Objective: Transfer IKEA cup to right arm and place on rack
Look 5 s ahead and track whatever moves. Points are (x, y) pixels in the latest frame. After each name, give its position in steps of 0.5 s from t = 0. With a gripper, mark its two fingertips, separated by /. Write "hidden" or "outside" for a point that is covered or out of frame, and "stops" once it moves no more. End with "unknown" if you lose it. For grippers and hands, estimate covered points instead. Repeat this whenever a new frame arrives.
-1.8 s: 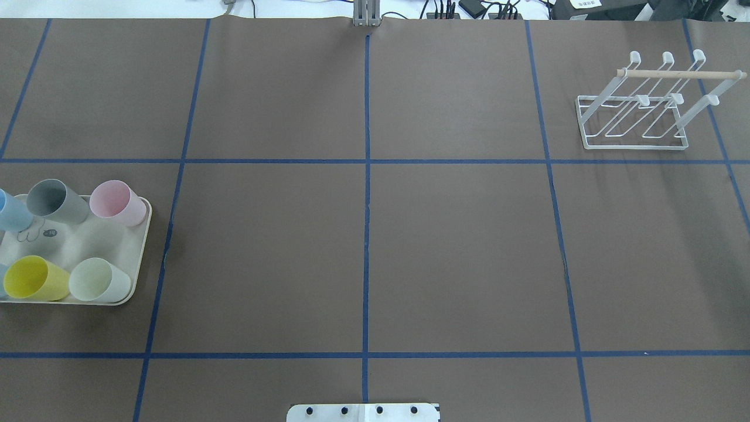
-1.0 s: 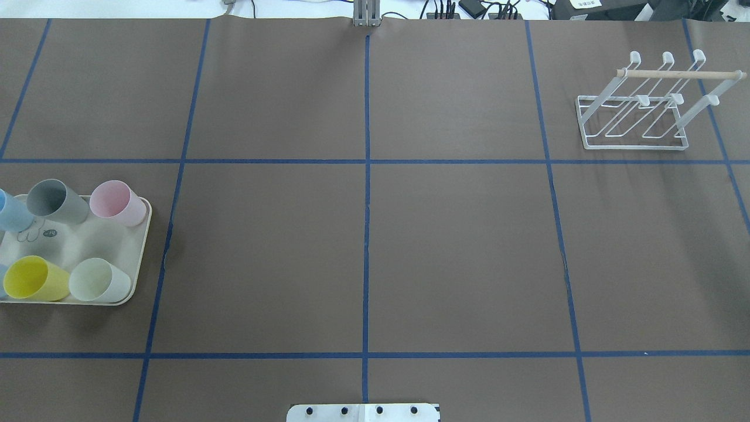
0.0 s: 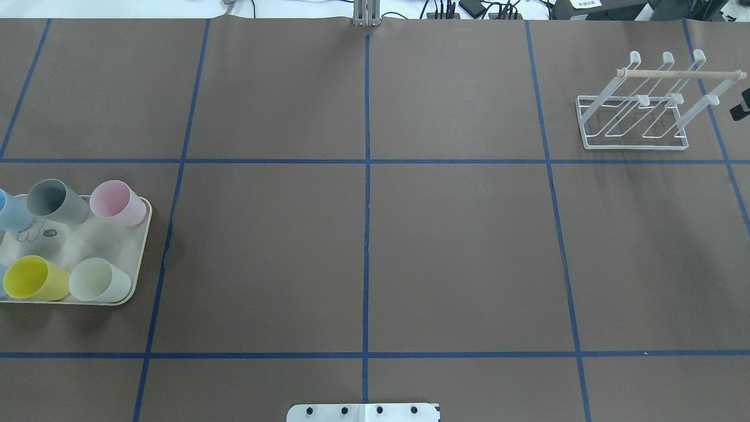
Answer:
robot's left gripper: outside outside outside outside outside outside outside outside outside outside (80, 75)/(80, 74)
robot's right gripper: (734, 116)/outside (692, 97)/(737, 96) (661, 72)/(707, 75) (619, 59)/(666, 64) (581, 56)/(629, 64) (564, 60)/(612, 67) (562, 61)/(610, 68) (561, 60)/(609, 67) (550, 62)/(600, 68) (478, 81)/(527, 91) (425, 75)/(470, 97)

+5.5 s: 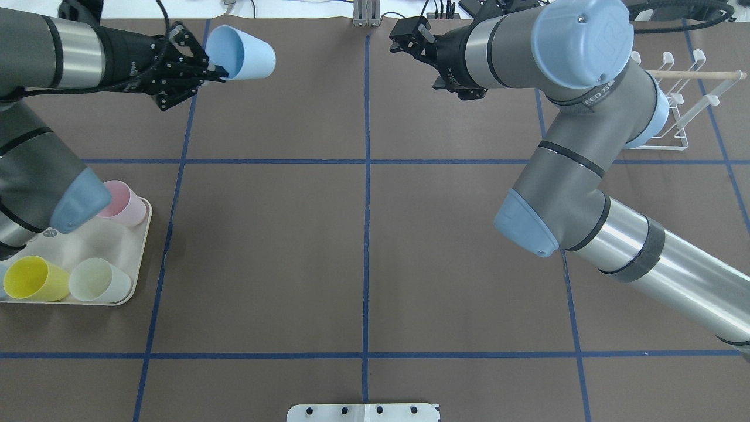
light blue cup: (240, 55) (275, 25) (297, 15) (323, 11) (341, 12) (355, 20) (368, 28) (368, 26) (387, 14) (476, 20) (566, 26)
robot's left gripper: (223, 75)/(223, 74) (267, 53)/(267, 52) (283, 41)/(282, 39) (321, 38)/(321, 37) (335, 40)/(334, 38) (361, 53)/(360, 52) (368, 60)/(368, 59) (371, 79)/(359, 50) (369, 95)/(341, 29) (366, 91)/(343, 25) (332, 70)/(331, 10)
robot's right gripper: (395, 49)/(435, 82) (380, 13)/(410, 61) outside/(393, 49) outside/(382, 46) outside/(380, 43) outside/(380, 45) outside/(378, 44) outside/(375, 37) outside/(392, 14) outside/(454, 10) outside/(566, 19)

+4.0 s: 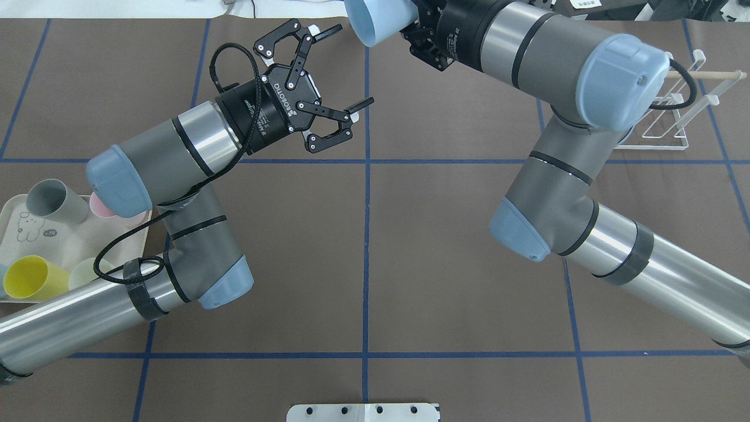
light blue cup: (382, 14) (471, 20) (560, 26) (649, 32) (690, 50) (725, 69) (733, 78) (727, 80) (709, 96) (695, 110) (695, 111)
robot's left gripper: (370, 96)/(341, 31) (367, 91)/(342, 25) (336, 71)/(334, 11) (228, 50)/outside (138, 28)/outside (126, 34)/outside (125, 36)/outside (124, 38)/outside (121, 43)/(135, 2) (121, 43)/(135, 3) (115, 40)/(130, 1)
robot's right gripper: outside/(389, 17) outside/(449, 9) outside/(559, 19) (639, 6)/(671, 16) (726, 7)/outside (744, 32)/outside (723, 55)/outside (709, 62)/(749, 62) (706, 64)/(746, 64) (701, 70)/outside (694, 68)/(746, 66)

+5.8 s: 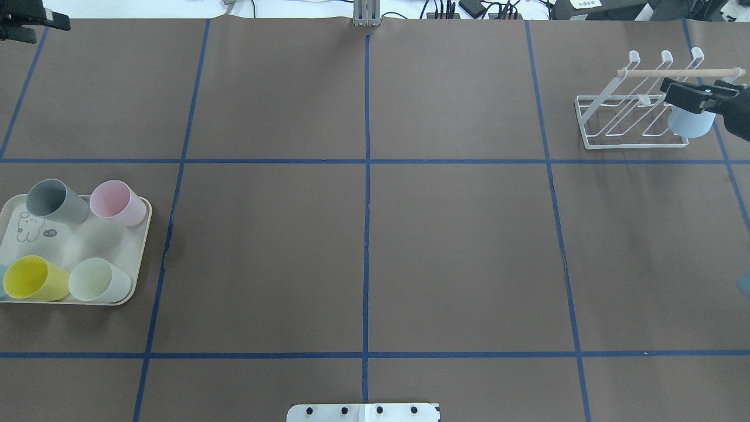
gray cup: (57, 202) (57, 202) (57, 202) (57, 202) (57, 202) (57, 202) (58, 203) (50, 205) (44, 182) (66, 108) (113, 57)
robot's left gripper: (36, 36)/(67, 24) outside/(35, 49) (2, 120)/(47, 130) (5, 164)/(47, 174) (8, 181)/(45, 189) (19, 192)/(52, 200) (36, 199)/(41, 200) (31, 203)/(32, 203) (15, 183)/(16, 183) (36, 102)/(38, 102) (79, 57)/(80, 57)
robot's right gripper: (665, 82)/(712, 84) (625, 72)/(659, 90) (583, 65)/(608, 95) (563, 69)/(587, 100) (558, 66)/(582, 98) (558, 66)/(581, 97) (556, 64)/(580, 96) (555, 62)/(578, 94) (554, 61)/(577, 93) (535, 69)/(559, 100) (476, 71)/(497, 108)

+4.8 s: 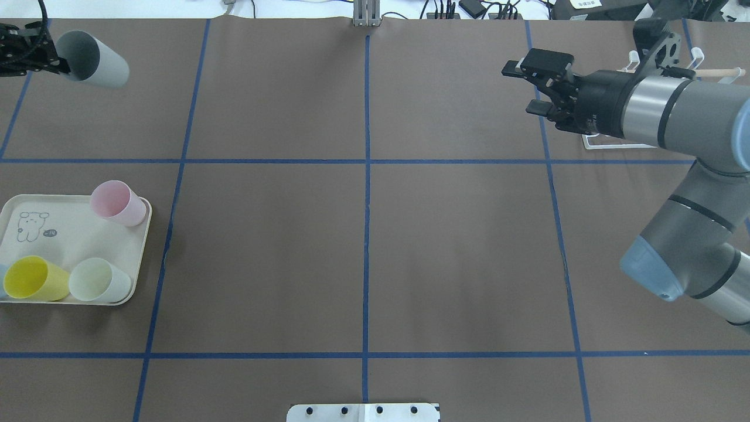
gray cup: (93, 60) (150, 52) (208, 43) (261, 37) (286, 42) (310, 46) (319, 52) (326, 57) (328, 58) (329, 56) (364, 50)
robot's left gripper: (64, 68)/(65, 67) (112, 50)/(112, 49) (190, 58)/(190, 57) (252, 66)/(251, 65) (280, 70)/(280, 69) (309, 79)/(308, 77) (314, 83)/(313, 82) (325, 90)/(324, 89) (326, 90)/(325, 89) (330, 101)/(321, 80) (329, 123)/(302, 65)
robot's right gripper: (504, 70)/(526, 104) (426, 76)/(445, 116) (390, 65)/(408, 112) (362, 40)/(379, 92) (335, 13)/(351, 69) (325, 9)/(342, 66) (327, 12)/(345, 68) (327, 14)/(345, 69) (326, 17)/(341, 65) (328, 21)/(341, 62) (342, 0)/(354, 43)

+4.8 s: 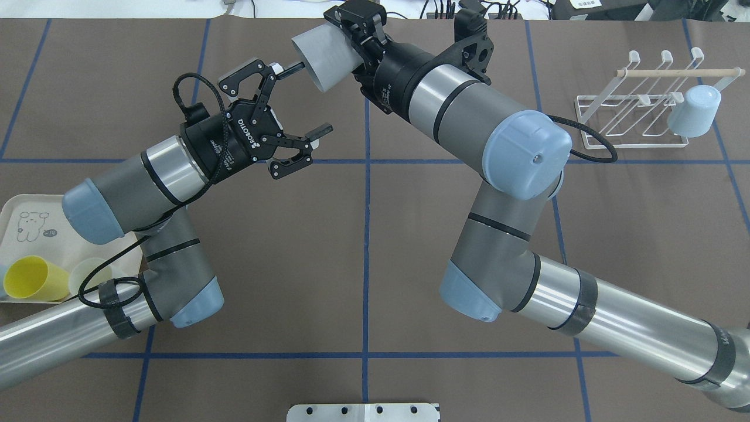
gray cup: (329, 55) (425, 40) (520, 25) (615, 35) (706, 54) (691, 69) (689, 80) stops
robot's left gripper: (330, 118)/(307, 68) (327, 121)/(301, 64) (326, 120)/(308, 66) (329, 113)/(332, 61) (311, 105)/(321, 54) (305, 107)/(316, 56) stops
robot's right gripper: (332, 15)/(345, 56) outside/(399, 8) outside/(529, 6) (614, 19)/(640, 32) (689, 33)/(726, 37) (670, 56)/(708, 57) (668, 66)/(706, 67) stops

